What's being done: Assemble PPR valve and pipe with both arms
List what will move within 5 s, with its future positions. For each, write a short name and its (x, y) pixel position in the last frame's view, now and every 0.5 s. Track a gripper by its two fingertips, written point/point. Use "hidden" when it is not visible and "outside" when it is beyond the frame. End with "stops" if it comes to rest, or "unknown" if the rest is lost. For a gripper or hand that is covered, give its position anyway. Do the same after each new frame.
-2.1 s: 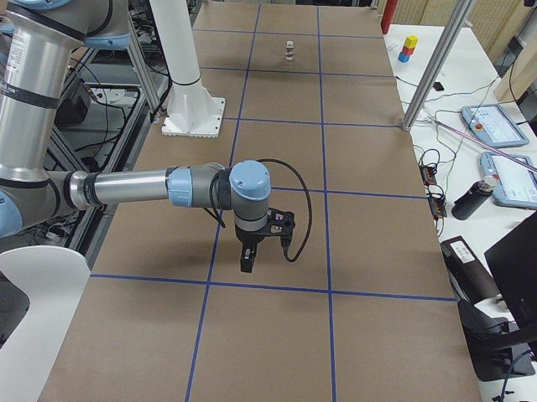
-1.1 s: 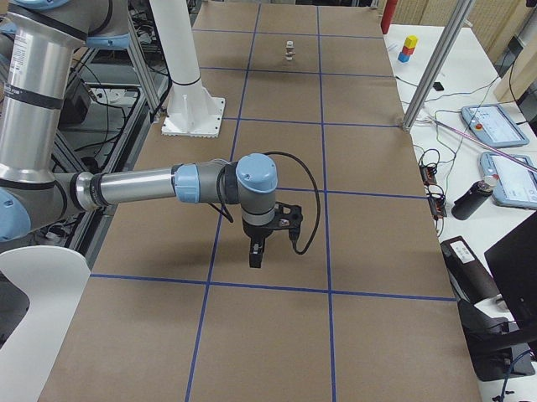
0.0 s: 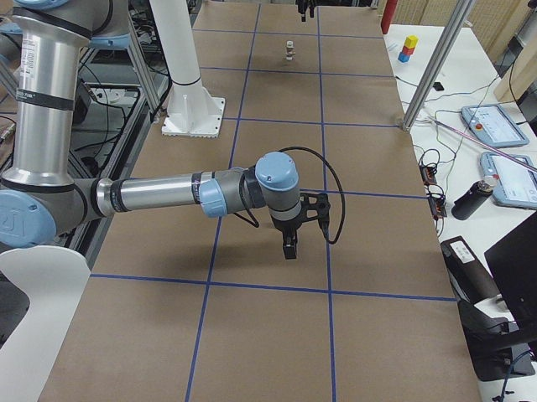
white PPR valve: (289, 50) (289, 50) (289, 50) (289, 50) (289, 50) (289, 50) (289, 56) (288, 70) (286, 83) (289, 95) (292, 108)
robot's left gripper: (310, 21)/(303, 25) (302, 38)/(296, 45) (295, 42)/(289, 50) (293, 45)/(287, 52) (292, 47)/(286, 53) (291, 48)/(286, 54) (290, 49)/(287, 53) (293, 51)/(290, 55) (288, 79)/(286, 83) (289, 108)/(287, 114) (292, 112)/(290, 118)

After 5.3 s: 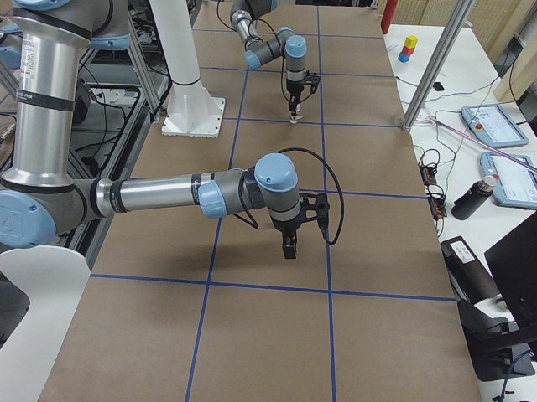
robot's left gripper: (295, 111)/(293, 117) (296, 111)/(294, 117) (296, 111)/(294, 117) (297, 112)/(294, 118) (300, 105)/(295, 116) (303, 77)/(297, 87) (315, 28)/(306, 36) (315, 2)/(307, 11) stops
robot's right gripper: (293, 226)/(293, 254) (293, 226)/(293, 254) (293, 226)/(293, 254) (293, 226)/(293, 254) (294, 225)/(294, 253) (294, 221)/(294, 249) (293, 204)/(291, 230) (285, 195)/(288, 218) (274, 198)/(279, 219) (274, 209)/(280, 229) (278, 212)/(284, 232)

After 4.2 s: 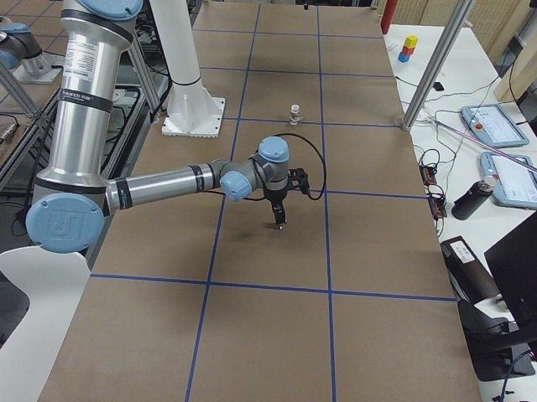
small metal pipe fitting: (279, 223) (279, 223) (279, 223) (280, 223) (280, 223) (285, 214) (293, 197) (300, 178) (301, 140) (302, 102) (299, 97)
robot's left gripper: (313, 3)/(305, 11) (313, 3)/(305, 11) (313, 3)/(305, 11) (313, 3)/(305, 11) (313, 3)/(305, 11) (313, 3)/(305, 11) (310, 2)/(303, 11) outside outside stops
robot's right gripper: (273, 202)/(279, 223) (276, 210)/(282, 231) (277, 212)/(284, 232) (276, 214)/(281, 231) (276, 217)/(280, 229) (277, 219)/(279, 225) (284, 204)/(286, 210) (302, 161)/(303, 167) (303, 114)/(302, 120) (301, 95)/(299, 99) (297, 96)/(294, 99)

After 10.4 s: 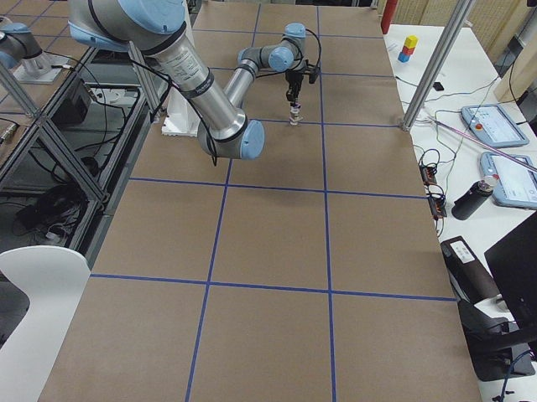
robot's right gripper: (295, 103)/(293, 107) (296, 103)/(293, 108) (297, 102)/(294, 108) (300, 92)/(294, 104) (308, 95)/(301, 108) (329, 129)/(329, 145) (324, 191)/(331, 211) (298, 238)/(302, 263) (280, 259)/(280, 286) stops

